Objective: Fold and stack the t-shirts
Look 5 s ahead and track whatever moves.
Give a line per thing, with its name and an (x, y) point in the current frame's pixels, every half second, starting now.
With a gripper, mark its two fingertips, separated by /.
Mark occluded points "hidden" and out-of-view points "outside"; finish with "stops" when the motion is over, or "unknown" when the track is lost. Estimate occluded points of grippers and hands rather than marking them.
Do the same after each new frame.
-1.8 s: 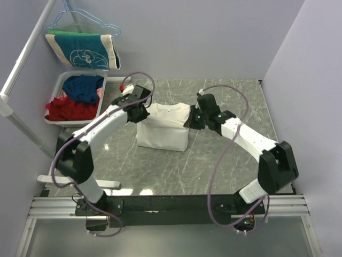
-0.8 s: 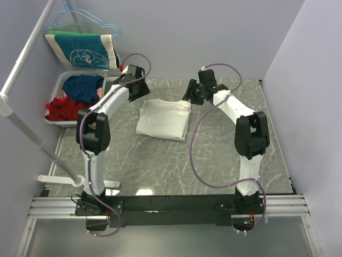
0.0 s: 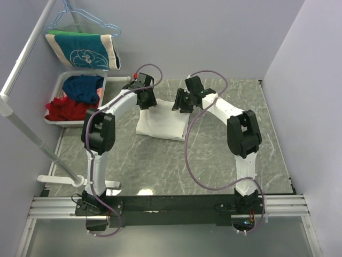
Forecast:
robot's left gripper: (149, 108)/(155, 106) (150, 104)/(156, 102) (144, 100)/(152, 97) (134, 92)/(143, 89) (154, 99)/(157, 98) (157, 112)/(160, 111) (151, 105)/(156, 103) (148, 106)/(154, 104) (140, 92)/(148, 90) (147, 122)/(151, 121) (141, 132)/(145, 131)
robot's right gripper: (173, 109)/(180, 111) (175, 106)/(181, 109) (180, 102)/(186, 105) (186, 98)/(192, 102) (171, 116)/(178, 118) (174, 128)/(181, 130) (178, 138)/(184, 139) (180, 139)/(186, 140) (181, 128)/(188, 129) (175, 110)/(181, 112) (179, 109)/(185, 112)

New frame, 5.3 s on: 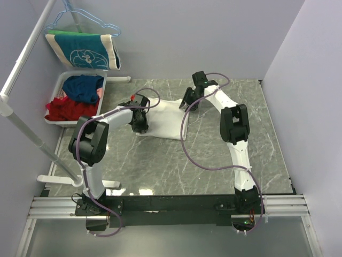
white t-shirt: (163, 119) (163, 119) (163, 119) (163, 119) (163, 119) (162, 118) (181, 109) (215, 103) (240, 99) (246, 97) (252, 95)
robot's left gripper: (141, 132)/(145, 131) (130, 121)/(140, 119) (123, 116)/(133, 113) (121, 113)/(131, 110) (118, 113)/(128, 109) (115, 113)/(125, 109) (115, 113)/(125, 109) (118, 110)/(128, 106) (123, 102)/(132, 99) (125, 100)/(134, 96) (126, 98)/(135, 95)
robot's right gripper: (180, 108)/(185, 111) (182, 101)/(194, 108) (186, 117)/(199, 122) (182, 118)/(193, 123) (177, 116)/(185, 122) (177, 121)/(177, 121) (199, 112)/(199, 112) (236, 111)/(236, 111) (254, 103)/(255, 103) (265, 92)/(266, 92) (264, 88)/(272, 90)

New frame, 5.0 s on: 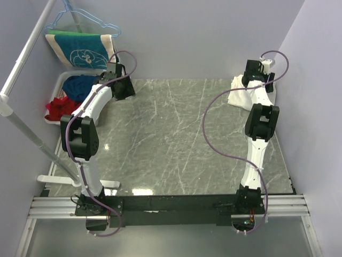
white t-shirt: (252, 95) (253, 96) (253, 96) (252, 98) (252, 103) (253, 104) (253, 104) (253, 104) (251, 99) (249, 93) (249, 90)
robot's right gripper: (265, 88)/(273, 90) (239, 88)/(247, 90) (232, 96)/(240, 98) (229, 103)/(236, 104) (234, 113)/(237, 114) (238, 109)/(247, 112) (248, 116)/(260, 121) (254, 116)/(265, 122) (250, 109)/(261, 116) (250, 100)/(260, 107) (247, 101)/(257, 108)

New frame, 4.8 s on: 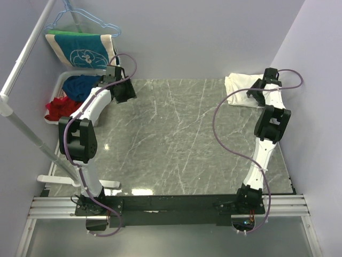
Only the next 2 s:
robot's left gripper: (128, 100)/(136, 97) (128, 102)/(137, 99) (128, 103)/(141, 98) (138, 105)/(154, 103) (138, 109)/(154, 107)
robot's right gripper: (249, 97)/(259, 104) (248, 100)/(257, 107) (226, 93)/(236, 98) (201, 103)/(214, 105) (190, 119)/(203, 119)

